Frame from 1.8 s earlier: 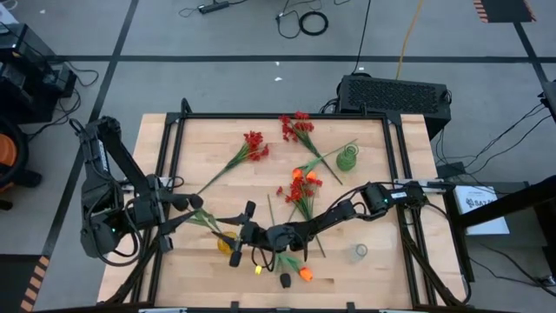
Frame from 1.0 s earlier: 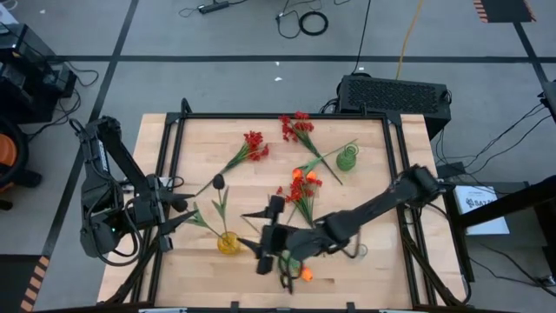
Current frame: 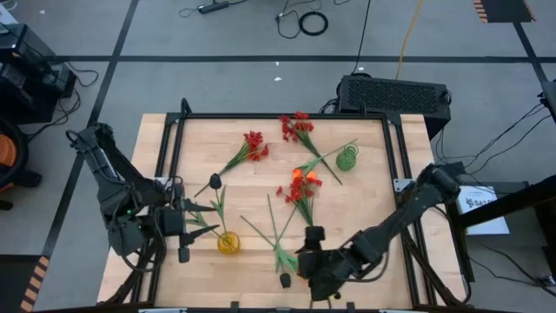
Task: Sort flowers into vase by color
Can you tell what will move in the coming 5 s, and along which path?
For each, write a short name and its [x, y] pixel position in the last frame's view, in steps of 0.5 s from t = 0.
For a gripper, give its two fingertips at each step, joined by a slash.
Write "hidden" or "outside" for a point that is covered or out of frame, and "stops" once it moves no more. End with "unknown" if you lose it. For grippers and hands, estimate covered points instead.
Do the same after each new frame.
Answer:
black tulip: [278, 246] [278, 246] [278, 246] [278, 246] [278, 246] [278, 246] [279, 245] [281, 242] [284, 239] [289, 231] [294, 229]
robot's left gripper: [220, 210]/[221, 226] [229, 216]/[229, 231] [245, 223]/[245, 237] [255, 217]/[255, 232] [257, 215]/[257, 229] [257, 215]/[257, 229] [257, 215]/[257, 229] [257, 215]/[257, 229] [257, 215]/[257, 229] [265, 218]/[264, 232] [279, 220]/[276, 237]
robot's right gripper: [297, 273]/[295, 254] [284, 261]/[280, 249] [282, 275]/[283, 265] [279, 266]/[282, 257] [276, 257]/[280, 247] [275, 247]/[276, 245] [272, 250]/[275, 243] [274, 245]/[274, 245] [281, 240]/[281, 240] [291, 232]/[291, 232] [298, 231]/[298, 231]

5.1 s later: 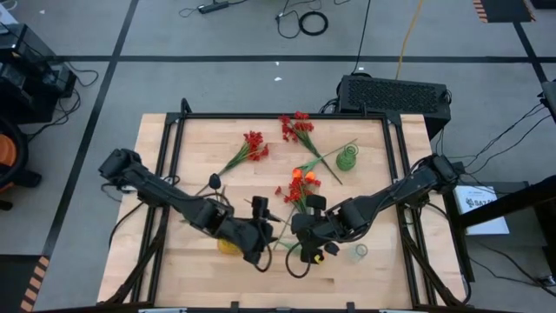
black tulip: [295, 229] [295, 229] [292, 229] [293, 225] [298, 214] [279, 224] [276, 231] [293, 230] [295, 231] [298, 227] [304, 217]
robot's left gripper: [280, 221]/[277, 238] [278, 216]/[276, 229] [276, 218]/[274, 224] [277, 222]/[276, 223] [279, 216]/[279, 216] [248, 213]/[248, 214] [265, 233]/[265, 233] [286, 234]/[286, 234] [285, 235]/[285, 235] [282, 232]/[281, 248] [270, 217]/[273, 242]
robot's right gripper: [297, 231]/[297, 231] [295, 232]/[295, 232] [292, 233]/[292, 233] [294, 229]/[295, 223] [327, 184]/[331, 169] [332, 169]/[340, 155] [304, 225]/[303, 208] [288, 235]/[286, 223] [282, 237]/[282, 232] [288, 228]/[288, 227] [294, 220]/[294, 220]

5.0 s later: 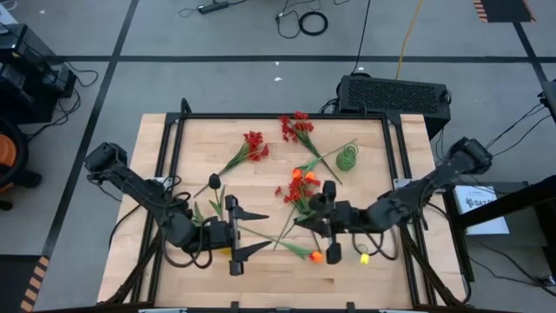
black tulip: [304, 217] [276, 230] [261, 238] [252, 242] [243, 246] [229, 250] [214, 255] [203, 257] [206, 252] [209, 253] [211, 262]
robot's left gripper: [270, 217]/[273, 242] [272, 220]/[274, 240] [274, 226]/[275, 243] [269, 236]/[269, 241] [252, 249]/[252, 250] [217, 259]/[217, 260] [216, 256]/[216, 257] [214, 252]/[215, 253] [215, 247]/[215, 249] [218, 245]/[219, 251] [216, 243]/[215, 258]
robot's right gripper: [294, 220]/[294, 220] [270, 234]/[270, 234] [265, 236]/[265, 236] [265, 236]/[265, 236] [271, 250]/[271, 234] [295, 253]/[295, 232] stops

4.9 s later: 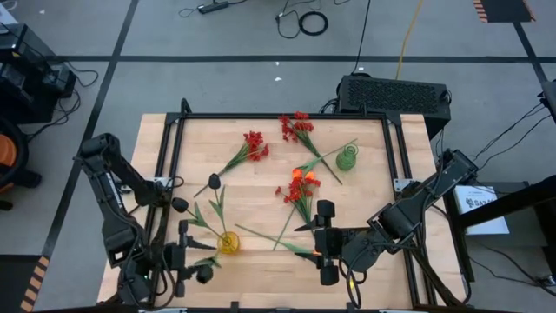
orange tulip: [282, 243] [282, 243] [282, 243] [282, 243] [282, 243] [282, 243] [283, 243] [285, 241] [287, 240] [294, 226] [289, 166]
robot's left gripper: [217, 249]/[217, 263] [205, 250]/[201, 266] [193, 242]/[189, 258] [191, 190]/[194, 207] [207, 176]/[212, 192] [230, 207]/[232, 225] [248, 205]/[250, 222] [244, 197]/[247, 214] [244, 194]/[248, 211] [246, 192]/[250, 209] [255, 170]/[259, 187]
robot's right gripper: [295, 252]/[294, 231] [295, 252]/[295, 231] [295, 252]/[295, 231] [296, 251]/[296, 230] [298, 242]/[299, 224] [303, 250]/[305, 235] [307, 258]/[309, 245] [302, 253]/[304, 241] [305, 251]/[305, 250] [322, 234]/[322, 234] [319, 169]/[319, 168]

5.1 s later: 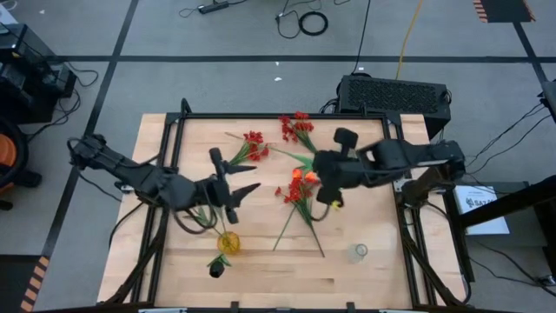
orange tulip: [287, 154] [269, 170] [268, 174] [268, 174] [270, 175] [271, 178] [273, 181] [283, 181] [294, 181] [297, 187] [301, 194]
robot's left gripper: [257, 168]/[261, 183] [268, 165]/[270, 178] [266, 165]/[266, 172] [265, 169]/[265, 170] [261, 174]/[261, 175] [259, 173]/[259, 174] [278, 186]/[278, 187] [280, 194]/[280, 195] [286, 187]/[286, 188] [285, 201]/[285, 202] [293, 202]/[292, 203]
robot's right gripper: [317, 164]/[317, 164] [299, 174]/[299, 174] [297, 178]/[297, 178] [297, 180]/[297, 177] [330, 155]/[334, 136] [297, 183]/[297, 166] [270, 201]/[269, 181] [270, 205]/[268, 189] [267, 205]/[265, 190] [288, 205]/[285, 182] [290, 208]/[287, 189]

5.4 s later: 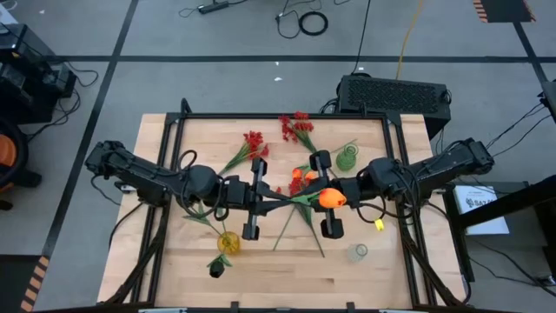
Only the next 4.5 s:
orange tulip: [304, 199] [326, 180] [344, 166] [342, 167] [340, 169] [337, 171] [333, 174] [336, 172] [350, 160] [361, 139]
robot's left gripper: [293, 202]/[292, 203] [287, 192]/[286, 213] [250, 166]/[257, 190] [250, 169]/[255, 193] [256, 173]/[263, 196] [259, 172]/[265, 195] [260, 168]/[267, 190] [267, 174]/[273, 196] [279, 181]/[286, 203] [279, 180]/[285, 202]
robot's right gripper: [290, 199]/[289, 198] [301, 189]/[301, 189] [332, 168]/[332, 168] [337, 170]/[337, 170] [336, 177]/[336, 177] [328, 182]/[328, 182] [326, 189]/[326, 189] [328, 178]/[328, 178] [341, 161]/[341, 161] [355, 143]/[355, 143]

